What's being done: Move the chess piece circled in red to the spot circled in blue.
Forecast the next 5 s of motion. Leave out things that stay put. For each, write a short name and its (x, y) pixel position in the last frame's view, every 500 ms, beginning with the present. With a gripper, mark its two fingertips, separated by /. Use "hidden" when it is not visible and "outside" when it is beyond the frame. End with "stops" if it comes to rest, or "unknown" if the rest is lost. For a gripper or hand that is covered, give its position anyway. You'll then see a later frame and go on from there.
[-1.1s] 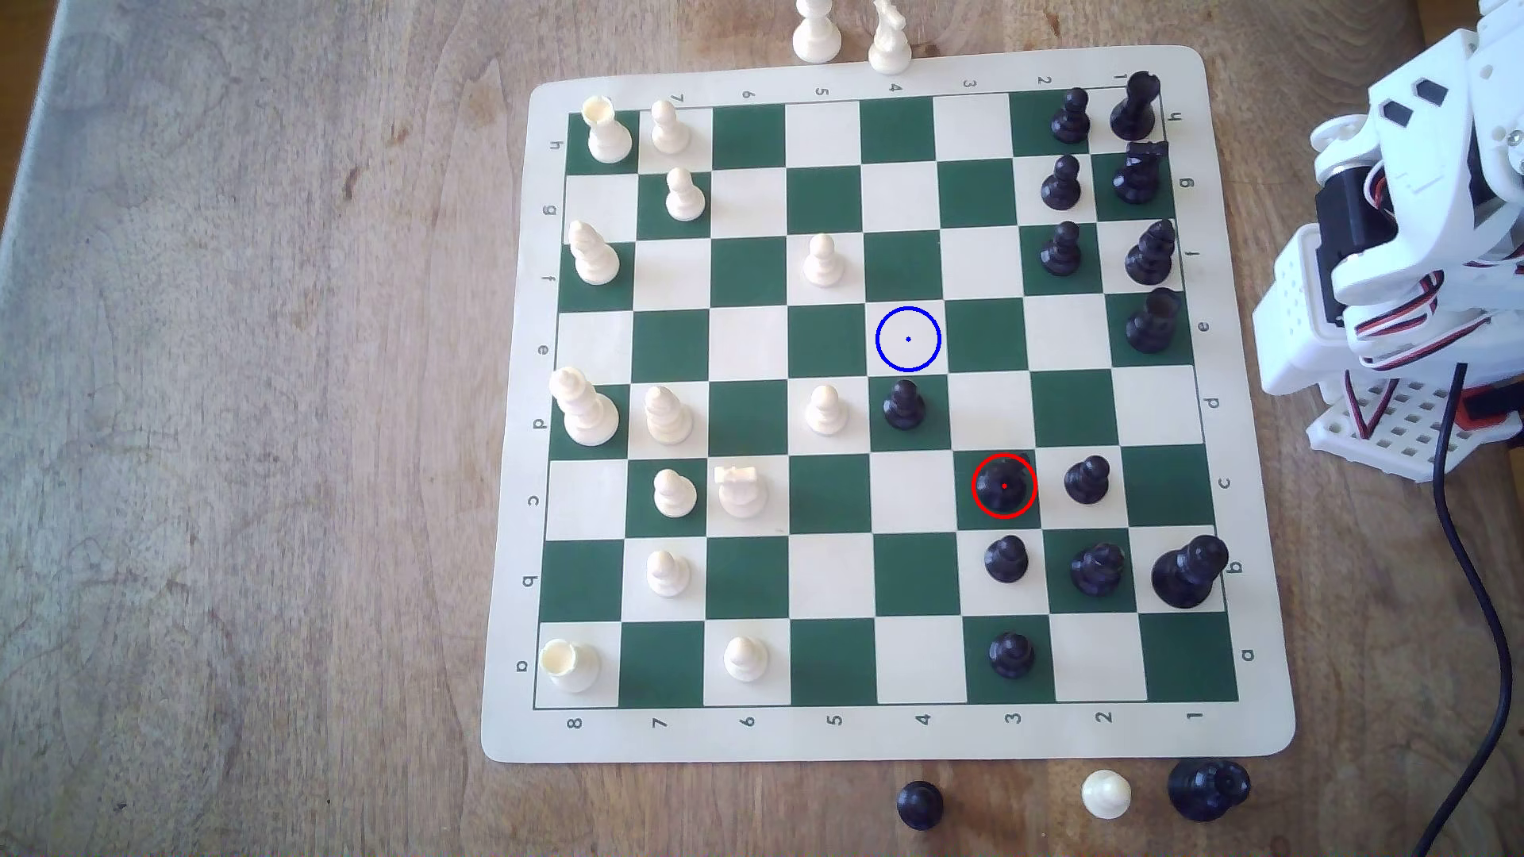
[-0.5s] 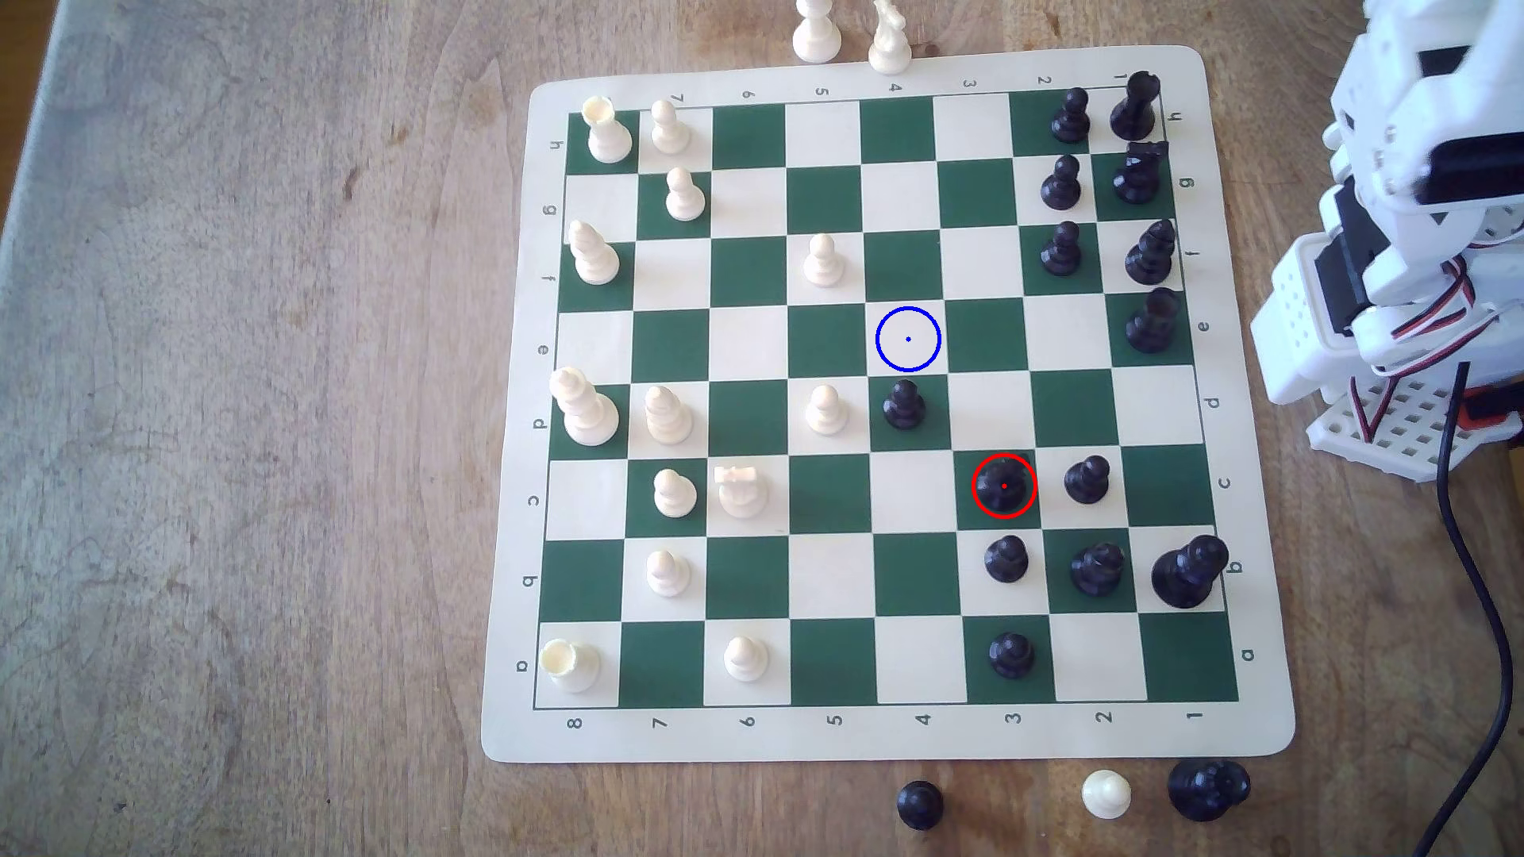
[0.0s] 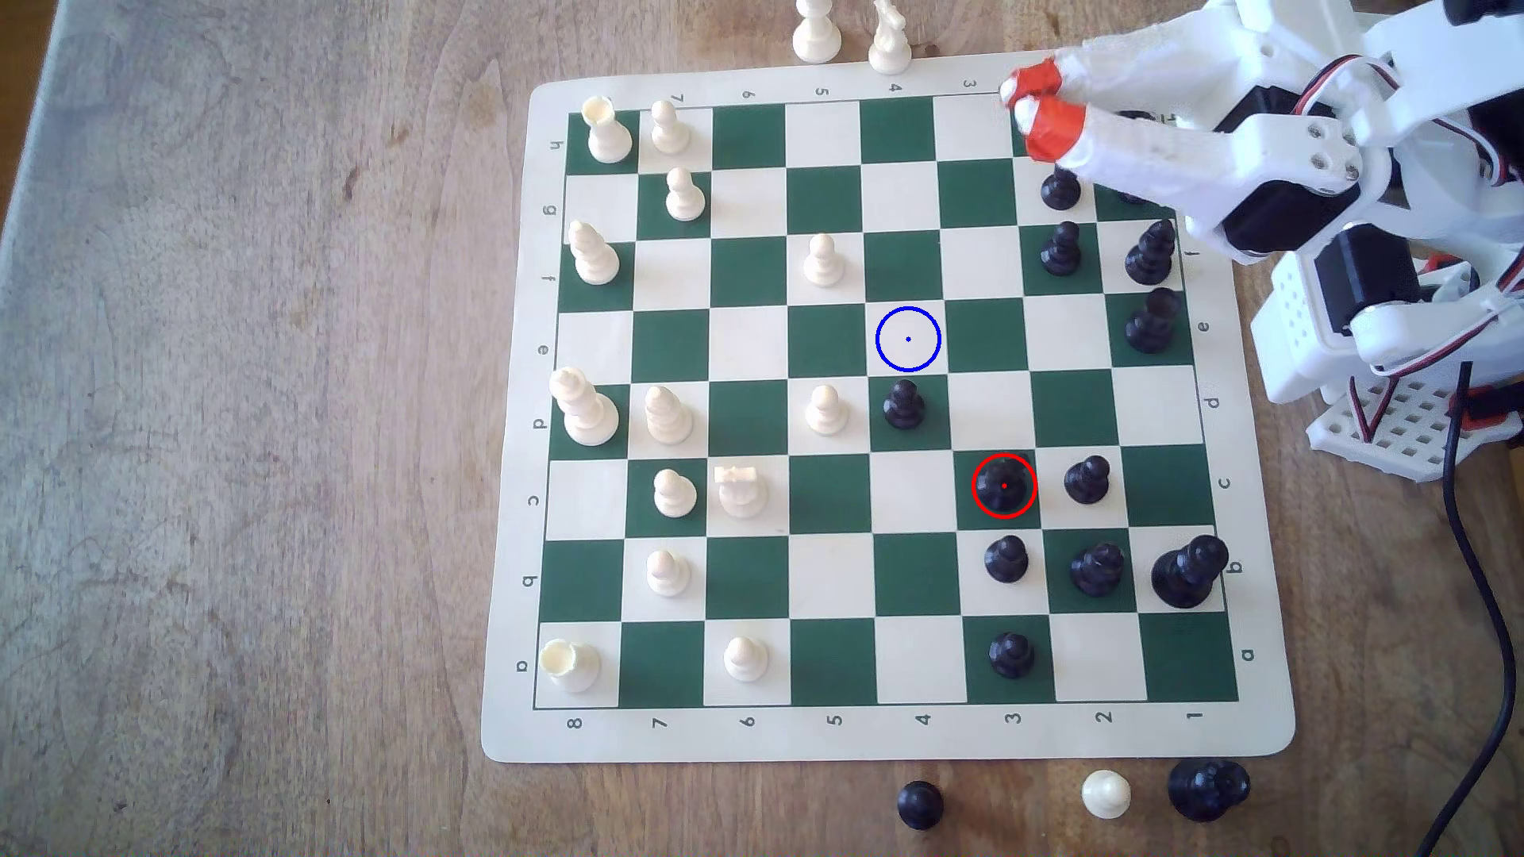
black chess piece: (1002, 483) (1002, 483) (1002, 483) (1002, 483) (1002, 483) (1002, 483) (1002, 483) (1002, 483) (997, 476) (980, 440) (963, 405)
gripper: (1003, 162)/(1003, 162) (968, 265)/(958, 213) (1030, 370)/(1000, 303) (1048, 410)/(1016, 347) (1035, 456)/(1008, 412) (1017, 472)/(991, 430) (1012, 493)/(991, 458) (1009, 502)/(993, 477) (1011, 508)/(1007, 501) (995, 489)/(991, 482) (972, 432)/(970, 425)

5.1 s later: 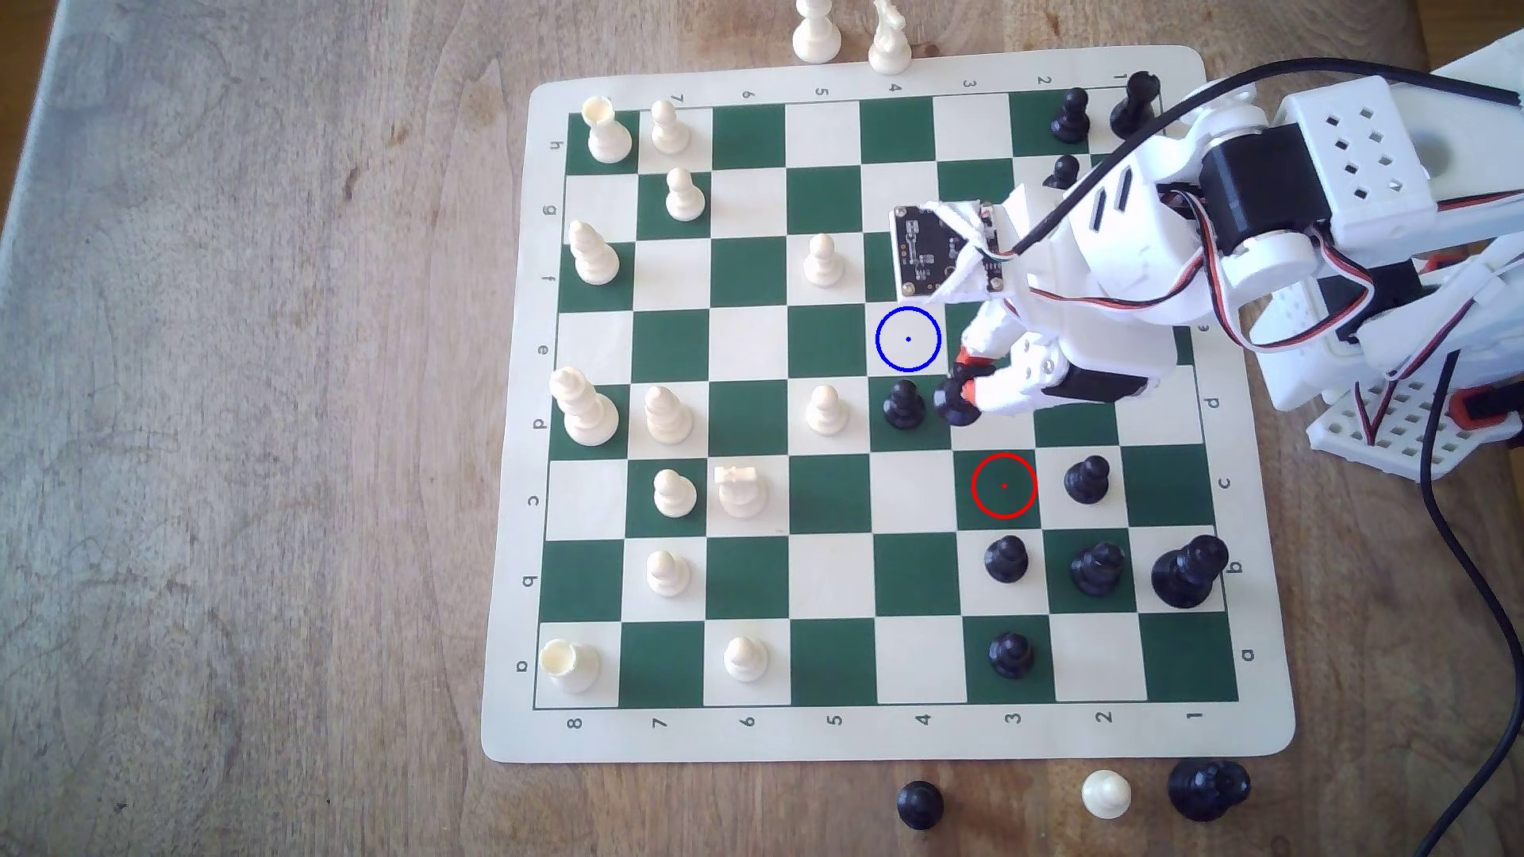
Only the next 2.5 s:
black chess piece: (960, 398) (919, 345) (905, 331) stops
gripper: (967, 419)/(965, 411) (920, 368)/(918, 360) (896, 349)/(895, 342) stops

